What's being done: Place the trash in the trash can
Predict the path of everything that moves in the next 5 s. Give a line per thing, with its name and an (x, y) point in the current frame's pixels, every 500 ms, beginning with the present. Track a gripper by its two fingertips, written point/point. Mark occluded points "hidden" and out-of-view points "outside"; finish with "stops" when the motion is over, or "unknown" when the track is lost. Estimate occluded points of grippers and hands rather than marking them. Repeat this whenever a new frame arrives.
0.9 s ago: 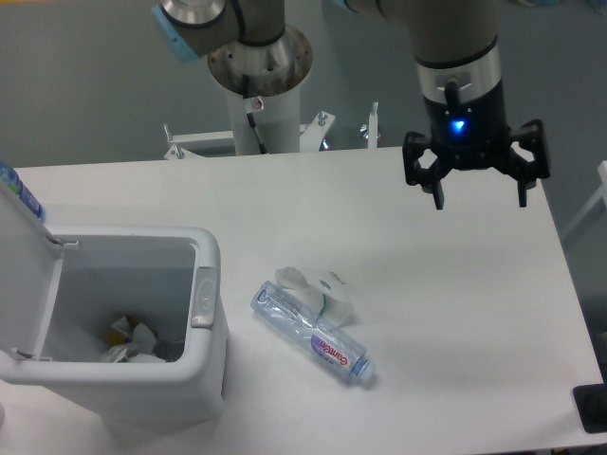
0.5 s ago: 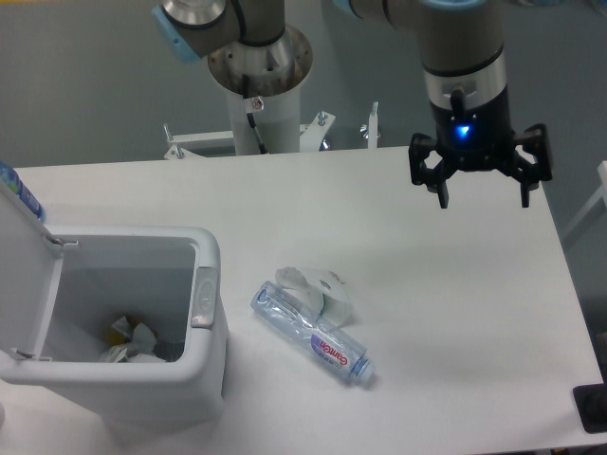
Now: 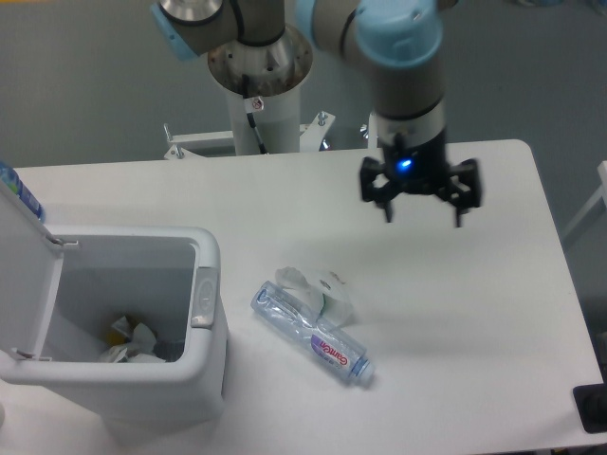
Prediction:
crumpled white plastic wrapper: (318, 294) (318, 294) (319, 294) (323, 295) (332, 291) (350, 279) (365, 267) (311, 261) (131, 268) (147, 314) (154, 329)
gripper: (459, 221)/(395, 217) (376, 249)/(321, 243) (351, 260)/(299, 267) (349, 281)/(298, 288) (341, 289)/(332, 290) (349, 274)/(349, 274) (386, 258)/(386, 258) (344, 241)/(344, 241) (149, 240)/(149, 240) (143, 281)/(76, 269) (254, 282)/(176, 285)

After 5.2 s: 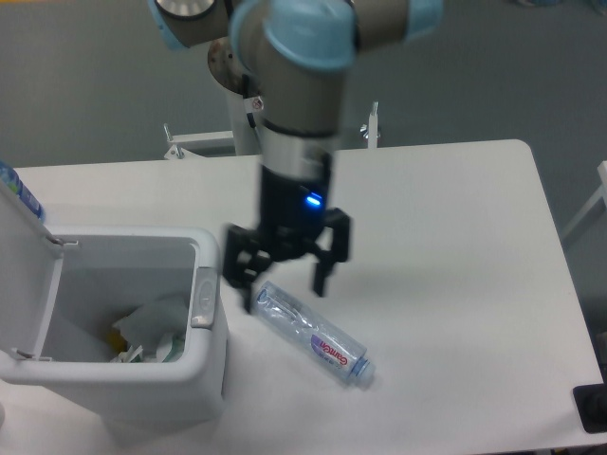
clear plastic water bottle: (312, 334) (312, 334) (312, 334) (312, 334) (312, 334) (313, 332) (314, 328) (321, 324) (361, 321) (367, 301) (285, 308)
gripper: (318, 288)/(254, 304) (367, 310)/(322, 340) (376, 331)/(335, 363) (369, 337)/(329, 368) (363, 347)/(323, 377) (366, 346)/(327, 377) (362, 351)/(334, 373) (366, 348)/(338, 370) (433, 341)/(402, 370) (452, 308)/(410, 331) (302, 309)/(238, 319)

